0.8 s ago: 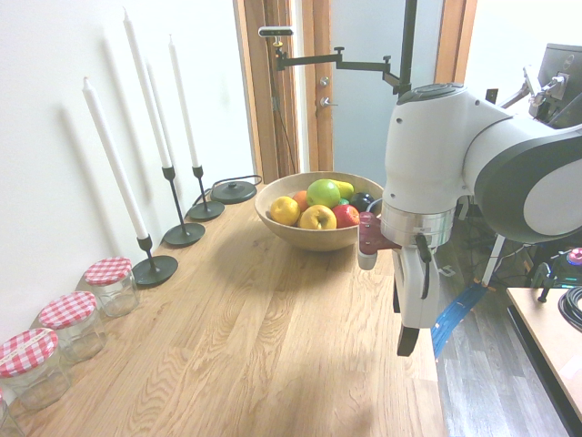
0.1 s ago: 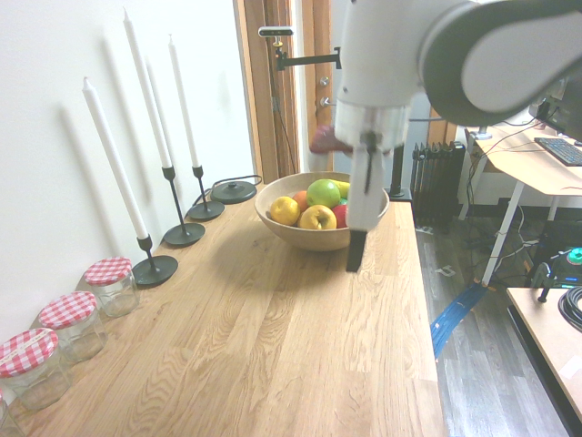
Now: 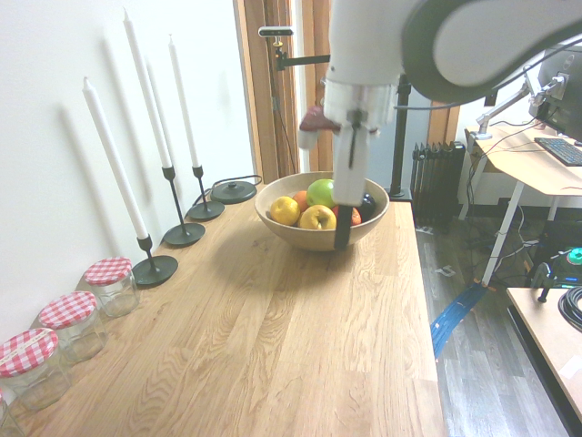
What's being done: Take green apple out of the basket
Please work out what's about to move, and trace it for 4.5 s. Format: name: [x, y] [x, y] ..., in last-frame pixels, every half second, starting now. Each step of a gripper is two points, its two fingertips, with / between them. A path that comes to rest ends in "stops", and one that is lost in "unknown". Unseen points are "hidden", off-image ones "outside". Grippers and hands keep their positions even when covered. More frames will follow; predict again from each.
green apple: [323, 195] [323, 195] [323, 195] [322, 195] [321, 196] [322, 198] [316, 216] [310, 234] [303, 252] [290, 273]
gripper: [346, 219]/[342, 247] [323, 166]/[312, 183] [314, 165]/[300, 178] [313, 182]/[299, 195] [320, 197]/[307, 210] [324, 196]/[311, 209] [313, 169]/[303, 179] [295, 176]/[285, 192] [293, 252]/[284, 275] [280, 268]/[269, 290]

